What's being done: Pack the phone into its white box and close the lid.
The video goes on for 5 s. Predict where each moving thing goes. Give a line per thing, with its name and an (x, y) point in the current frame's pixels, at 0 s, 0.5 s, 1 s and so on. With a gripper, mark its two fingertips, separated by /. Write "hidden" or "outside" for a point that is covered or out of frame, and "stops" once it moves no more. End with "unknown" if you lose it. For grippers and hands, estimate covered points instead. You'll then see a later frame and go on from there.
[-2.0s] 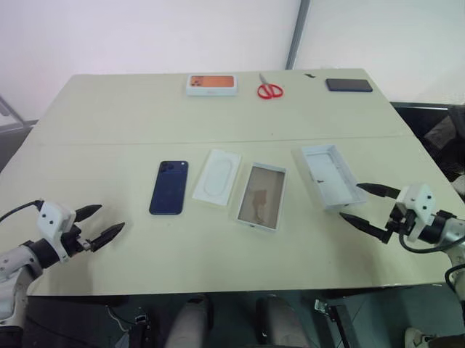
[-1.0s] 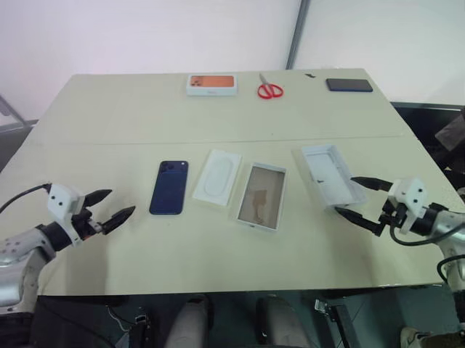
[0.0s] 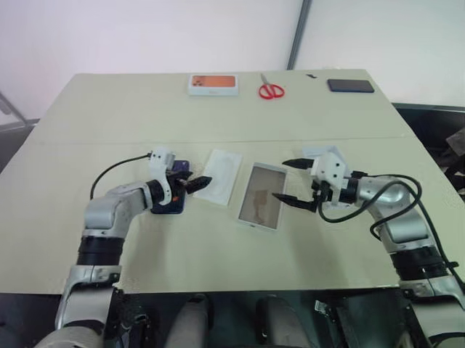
white insert tray: (217, 177) (217, 177) (218, 175) (218, 174) (216, 168) (213, 159) (221, 153) (232, 165) (242, 183) stops
white box base with brown interior: (262, 196) (262, 196) (262, 196) (262, 196) (262, 196) (260, 191) (241, 185) stops
left gripper: (193, 173)/(212, 178) (217, 179)/(223, 178) (213, 180)/(217, 178) (209, 181)/(212, 179) (203, 176)/(205, 174) (200, 170)/(202, 168) (208, 164)/(210, 162) (219, 175)/(221, 173) (231, 184)/(234, 182) (194, 164)/(209, 167) (161, 156)/(177, 165)
right gripper: (282, 163)/(272, 194) (283, 165)/(272, 195) (278, 168)/(269, 200) (274, 172)/(266, 205) (259, 193)/(252, 226) (255, 217)/(252, 222) (233, 209)/(232, 214) (276, 199)/(272, 222) (278, 186)/(272, 209) (243, 174)/(241, 180) (234, 188)/(233, 190)

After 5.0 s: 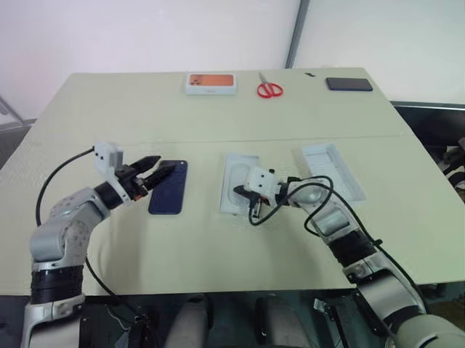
dark blue phone: (169, 188) (166, 188) (166, 188) (168, 188) (180, 189) (184, 190) (183, 186) (182, 184) (180, 182) (179, 179) (176, 175)
left gripper: (161, 156)/(177, 165) (147, 176)/(161, 181) (149, 183)/(154, 182) (154, 188)/(161, 185) (169, 188)/(175, 184) (175, 190)/(180, 187) (187, 189)/(192, 187) (187, 189)/(191, 187) (183, 189)/(187, 186) (182, 186)/(185, 183) (180, 181)/(183, 178)
right gripper: (234, 188)/(233, 190) (234, 181)/(233, 183) (203, 184)/(202, 186) (189, 189)/(189, 192) (193, 190)/(193, 192) (197, 189)/(197, 191) (196, 189)/(196, 191) (195, 190)/(195, 192) (193, 191)/(193, 193) (202, 193)/(202, 201) (218, 196)/(216, 214)

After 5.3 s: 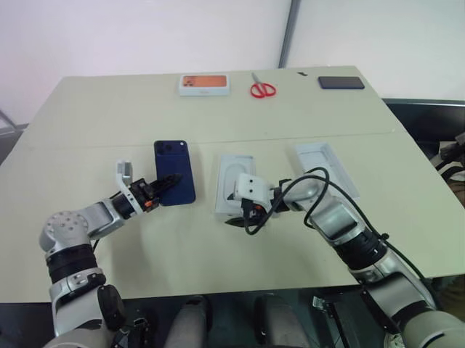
dark blue phone: (174, 173) (180, 172) (185, 171) (192, 173) (205, 189) (220, 194) (223, 197) (229, 198) (236, 197) (244, 196) (264, 199)
white insert tray: (235, 185) (230, 189) (224, 194) (220, 199) (223, 199) (224, 199) hidden hidden hidden hidden hidden
white box base with brown interior: (235, 186) (230, 190) (224, 195) (220, 199) (223, 199) (223, 199) (223, 199) (229, 199) (237, 198) (245, 197) (264, 200)
left gripper: (179, 178)/(182, 175) (185, 178)/(188, 175) (190, 177)/(193, 174) (196, 178)/(199, 175) (209, 195)/(212, 192) (211, 195)/(217, 192) (189, 190)/(194, 187) (195, 192)/(199, 190) (209, 196)/(212, 194) (223, 199)/(225, 198) (244, 198)/(245, 196)
right gripper: (227, 199)/(225, 223) (226, 204)/(224, 229) (220, 210)/(218, 237) (221, 210)/(220, 239) (253, 192)/(250, 219) (256, 184)/(251, 210) (255, 181)/(249, 198) (257, 184)/(253, 195) (260, 189)/(258, 195) (264, 194)/(263, 196) (285, 200)/(284, 203)

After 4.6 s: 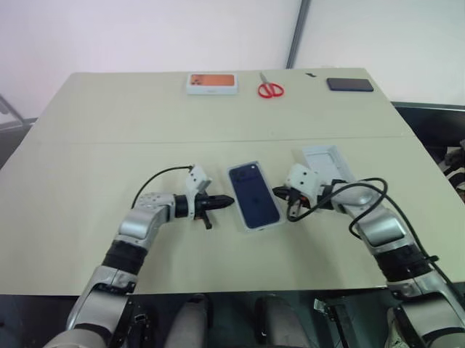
dark blue phone: (254, 196) (267, 200) (273, 200) (274, 201) (285, 203) stops
white box base with brown interior: (255, 196) (267, 201) (274, 201) (274, 202) (285, 204) stops
white box lid with blue phone picture: (333, 176) (333, 176) (333, 176) (333, 176) (333, 176) (333, 176) (333, 176) (333, 176) (333, 176) (332, 175) (317, 165)
left gripper: (234, 201)/(235, 199) (246, 197)/(248, 196) (251, 199)/(253, 198) (252, 199)/(254, 197) (260, 202)/(262, 201) (247, 191)/(251, 195) (217, 173)/(229, 191) (207, 182)/(217, 209) (209, 186)/(217, 215) (211, 186)/(220, 217) (211, 187)/(220, 218)
right gripper: (272, 190)/(272, 192) (288, 203)/(287, 205) (293, 201)/(292, 203) (294, 199)/(294, 202) (303, 199)/(303, 201) (306, 196)/(304, 201) (321, 171)/(304, 189) (323, 170)/(306, 194) (318, 167)/(304, 192) (315, 171)/(306, 191) (309, 178)/(306, 181)

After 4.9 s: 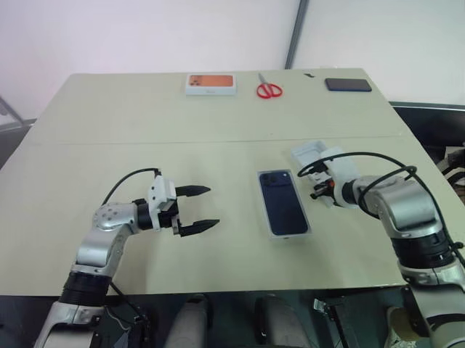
white box lid with blue phone picture: (325, 173) (288, 136) (254, 161) (252, 175) (258, 187) (267, 193) (268, 195) (269, 196) (279, 197) (285, 198) (289, 198)
left gripper: (211, 189)/(220, 220) (208, 181)/(219, 209) (205, 172)/(221, 195) (222, 177)/(233, 192) (243, 186)/(248, 191) (254, 188)/(256, 189) (250, 189)/(252, 190) (246, 189)/(248, 191) (254, 192)/(256, 194) (259, 194)/(261, 196) (263, 194)/(264, 195)
right gripper: (316, 184)/(313, 189) (281, 152)/(278, 153) (253, 178)/(250, 177) (255, 192)/(252, 190) (263, 203)/(260, 201) (286, 204)/(283, 202) (291, 194)/(289, 194) (296, 185)/(295, 186) (301, 188)/(300, 189) (307, 191)/(306, 193) (310, 191)/(309, 193)

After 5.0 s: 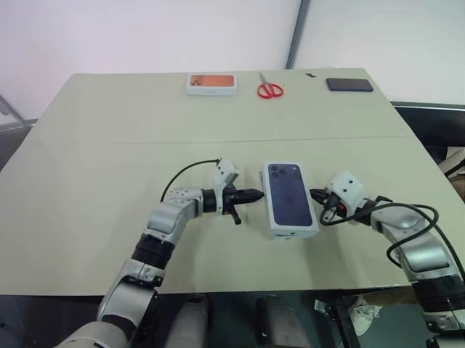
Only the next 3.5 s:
left gripper: (263, 194)/(264, 195) (266, 195)/(267, 196) (264, 199)/(265, 200) (270, 196)/(271, 198) (270, 191)/(271, 192) (261, 180)/(266, 188) (216, 174)/(229, 190) (177, 175)/(195, 194)
right gripper: (310, 191)/(309, 193) (309, 189)/(308, 191) (306, 196)/(305, 198) (293, 197)/(292, 199) (288, 191)/(287, 192) (288, 187)/(286, 190) (295, 178)/(286, 198) (308, 170)/(292, 196)

